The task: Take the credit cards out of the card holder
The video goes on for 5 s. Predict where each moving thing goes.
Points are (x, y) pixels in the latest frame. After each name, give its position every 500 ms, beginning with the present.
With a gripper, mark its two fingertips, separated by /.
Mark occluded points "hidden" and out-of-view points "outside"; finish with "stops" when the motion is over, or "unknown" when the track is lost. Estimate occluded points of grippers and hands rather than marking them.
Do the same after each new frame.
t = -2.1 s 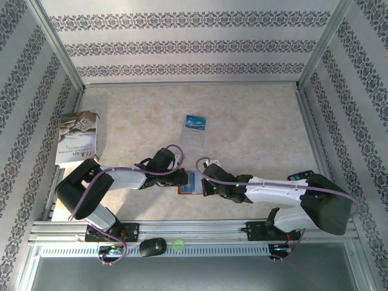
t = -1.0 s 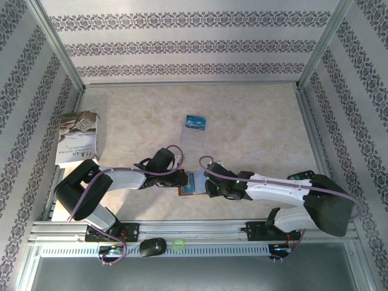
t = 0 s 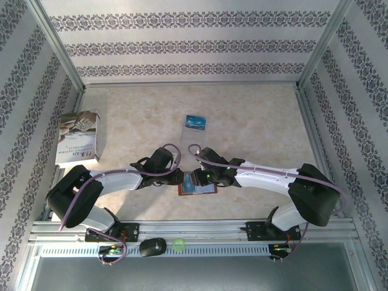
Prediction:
robot's right gripper: (194, 178)/(201, 177) (186, 181)/(191, 180) (190, 185)/(194, 184) (189, 183)/(193, 183) (193, 183)/(198, 182) (200, 178)/(205, 178) (197, 179)/(201, 179) (195, 181)/(199, 181) (194, 179)/(197, 179) (195, 179)/(196, 179) (201, 180)/(201, 180)

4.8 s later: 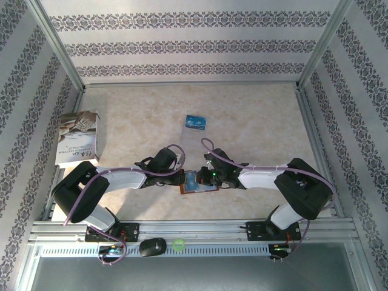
blue credit card: (192, 181) (201, 181) (200, 181) (199, 181) (199, 175) (202, 142) (198, 115) (195, 113) (196, 118) (196, 121) (196, 122)
robot's left gripper: (184, 179)/(184, 179) (184, 179)/(184, 179) (183, 178)/(183, 178) (183, 177)/(183, 177) (183, 178)/(183, 178) (178, 170)/(187, 171) (159, 162)/(177, 162) (148, 162)/(167, 160) (147, 164)/(166, 161) (148, 165)/(166, 162) (146, 157)/(164, 154)
robot's right gripper: (197, 179)/(197, 179) (207, 180)/(207, 180) (205, 177)/(206, 177) (199, 180)/(202, 179) (202, 177)/(202, 177) (205, 138)/(205, 138) (197, 112)/(197, 112) (196, 112)/(196, 112) (197, 116)/(197, 116) (196, 120)/(197, 118) (188, 106)/(197, 96)

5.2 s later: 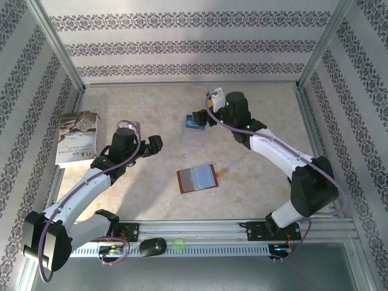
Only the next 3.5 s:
robot's left gripper: (140, 144)/(159, 140) (113, 128)/(135, 127) (112, 135)/(133, 134) stops
robot's right gripper: (194, 111)/(208, 104) (220, 122)/(242, 120) (233, 128)/(256, 128) (245, 126)/(268, 129) (270, 130)/(293, 135) (256, 135)/(277, 138) (256, 132)/(277, 134) (256, 132)/(277, 134)

